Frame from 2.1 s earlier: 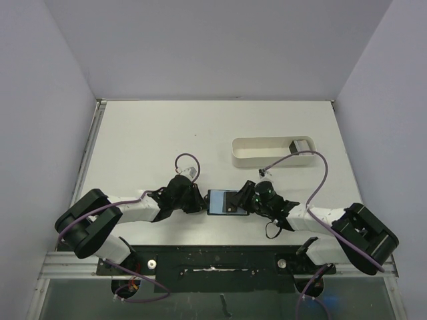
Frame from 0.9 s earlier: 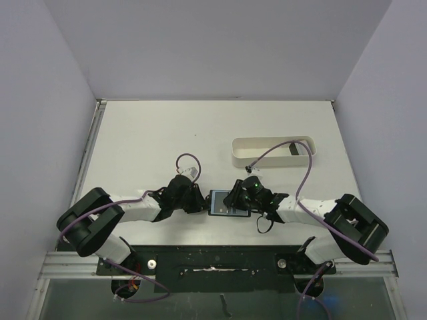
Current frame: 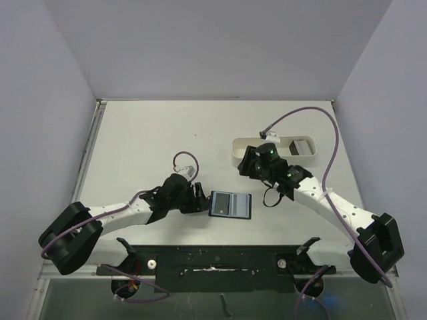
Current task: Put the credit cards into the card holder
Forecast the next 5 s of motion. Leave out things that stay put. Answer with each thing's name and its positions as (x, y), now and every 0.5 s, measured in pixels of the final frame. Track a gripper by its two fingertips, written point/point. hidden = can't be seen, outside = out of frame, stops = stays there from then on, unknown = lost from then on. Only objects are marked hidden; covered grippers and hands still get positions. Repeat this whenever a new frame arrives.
black credit card: (294, 148) hidden hidden hidden hidden hidden hidden hidden hidden (251, 159) (233, 177)
robot's left gripper: (202, 208)/(211, 207) (200, 202)/(213, 203) (196, 202)/(209, 203) (195, 202)/(207, 202) (193, 203)/(206, 203) (193, 202)/(205, 203) (193, 202)/(205, 203) (193, 203)/(205, 204) (194, 205)/(205, 206) (202, 203)/(211, 202) (211, 185)/(216, 182)
robot's right gripper: (240, 167)/(249, 169) (281, 144)/(291, 145) (291, 150)/(301, 149) (294, 149)/(303, 148) (296, 148)/(305, 147) (295, 149)/(303, 147) (297, 147)/(302, 147) (299, 146)/(300, 146) (286, 136)/(286, 136) (256, 154)/(256, 154) (236, 176)/(236, 176)

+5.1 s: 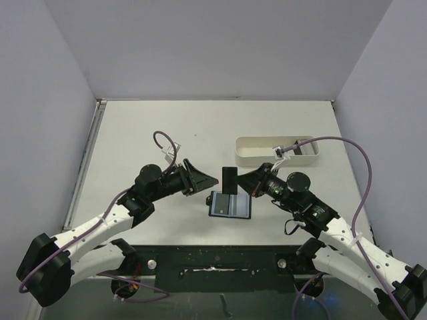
black credit card: (230, 181) (222, 185) (221, 192) (223, 202) (224, 204) (225, 205) (225, 205) stops
robot's left gripper: (213, 183)/(217, 180) (217, 182)/(217, 182) (216, 190)/(216, 190) (219, 199)/(219, 199) (221, 202)/(221, 202) (222, 202)/(222, 202) (223, 202)/(223, 202) (223, 198)/(223, 198) stops
robot's right gripper: (234, 177)/(234, 177) (227, 182)/(227, 182) (237, 189)/(242, 190) (247, 198)/(252, 199) (245, 200)/(249, 200) (247, 205)/(249, 205) stops

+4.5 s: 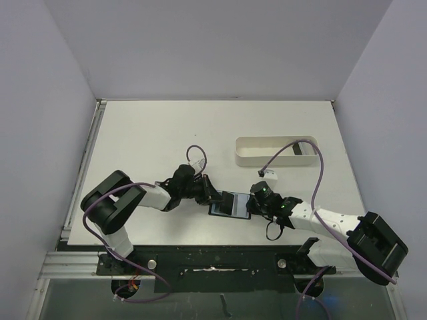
black card holder with clear sleeves: (230, 205) (231, 205) (232, 206) (233, 206) (233, 206) (232, 206) (228, 206) (214, 201) (216, 205) stops
black credit card: (222, 204) (223, 204) (224, 204) (224, 204) (224, 204) (223, 204) (220, 205) (206, 203) stops
robot's left gripper: (224, 199)/(224, 199) (225, 199)/(225, 199) (229, 201)/(229, 201) (226, 198)/(229, 197) (228, 199)/(231, 198) (234, 201)/(237, 201) (232, 201)/(237, 200) (215, 197)/(221, 195) (218, 200)/(219, 199) (215, 203)/(218, 202) (221, 204)/(223, 203)
robot's right gripper: (247, 205)/(249, 205) (247, 205)/(249, 205) (249, 206)/(251, 207) (250, 207)/(251, 207) (250, 208)/(251, 208) (249, 207)/(250, 208) (248, 207)/(251, 208) (242, 203)/(248, 205) (236, 199)/(239, 199) (238, 198)/(240, 199) (237, 205)/(238, 206)

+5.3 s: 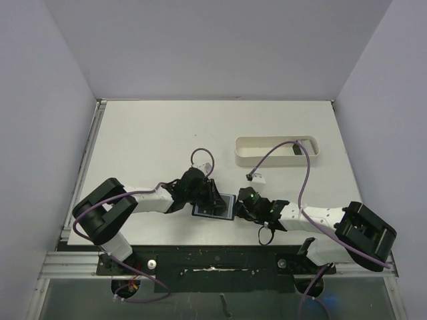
black card holder with clear sleeves: (214, 206) (213, 206) (213, 206) (215, 207) (215, 207) (216, 207) (217, 207) (219, 208) (222, 208) stops
black credit card: (222, 206) (222, 206) (222, 206) (224, 207) (225, 207) (225, 207) (227, 207) (229, 208) (231, 208) stops
robot's left gripper: (223, 205)/(226, 205) (215, 205)/(219, 204) (215, 204)/(219, 204) (219, 206)/(223, 205) (216, 198)/(221, 197) (203, 196)/(210, 194) (201, 198)/(208, 197) (201, 199)/(208, 197) (208, 201)/(215, 198) (218, 198)/(223, 195) (228, 201)/(233, 198)
robot's right gripper: (234, 208)/(235, 208) (234, 207)/(235, 207) (234, 208)/(235, 208) (234, 208)/(235, 208) (237, 206)/(239, 206) (227, 202)/(228, 202) (226, 203)/(228, 204) (226, 205)/(228, 205) (226, 205)/(228, 205) (226, 206)/(227, 206) (243, 196)/(246, 197)

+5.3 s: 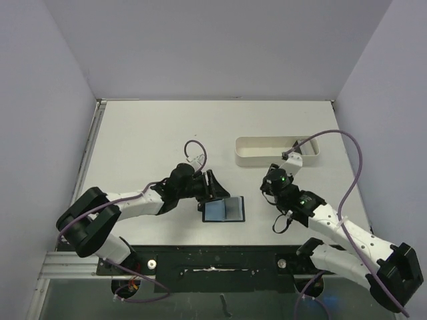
black credit card: (298, 147) hidden hidden (298, 147) (298, 147) hidden hidden (248, 173) (238, 183) (228, 196) (225, 204)
robot's left gripper: (223, 197)/(229, 195) (205, 194)/(219, 193) (195, 195)/(210, 195) (193, 198)/(208, 197) (194, 198)/(208, 197) (193, 200)/(208, 199) (194, 202)/(206, 201) (199, 204)/(204, 203) (208, 206)/(208, 206) (206, 208)/(206, 208) (205, 208)/(205, 208)
robot's right gripper: (265, 179)/(270, 181) (297, 141)/(305, 143) (298, 145)/(305, 145) (297, 147)/(304, 147) (301, 146)/(303, 146) (301, 143)/(301, 143) (284, 131)/(284, 131) (257, 158)/(257, 158) (240, 181)/(240, 181) (231, 192)/(231, 192) (229, 198)/(229, 198)

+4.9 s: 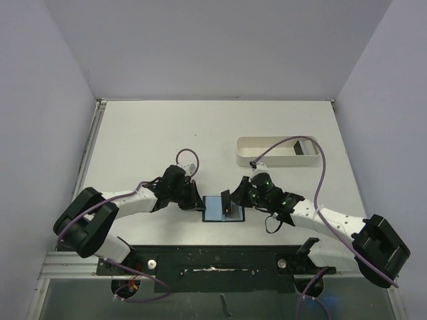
black credit card: (225, 202) (226, 206) (228, 207) (229, 208) (229, 208) (229, 208) (228, 209) (230, 209) (232, 209) (234, 209) (236, 210)
robot's left gripper: (205, 207)/(205, 207) (204, 209)/(204, 209) (204, 209)/(204, 209) (205, 209)/(205, 209) (205, 209)/(205, 209) (205, 209)/(205, 209) (206, 210)/(206, 210) (208, 211)/(208, 211) (210, 212)/(210, 212) stops
robot's right gripper: (229, 197)/(229, 197) (230, 201)/(230, 201) (234, 202)/(234, 202) (234, 204)/(234, 204) (234, 205)/(234, 205) (235, 205)/(235, 205) (232, 204)/(232, 204) (235, 204)/(235, 204) (239, 204)/(239, 204) (239, 204)/(239, 204) (230, 206)/(231, 206)

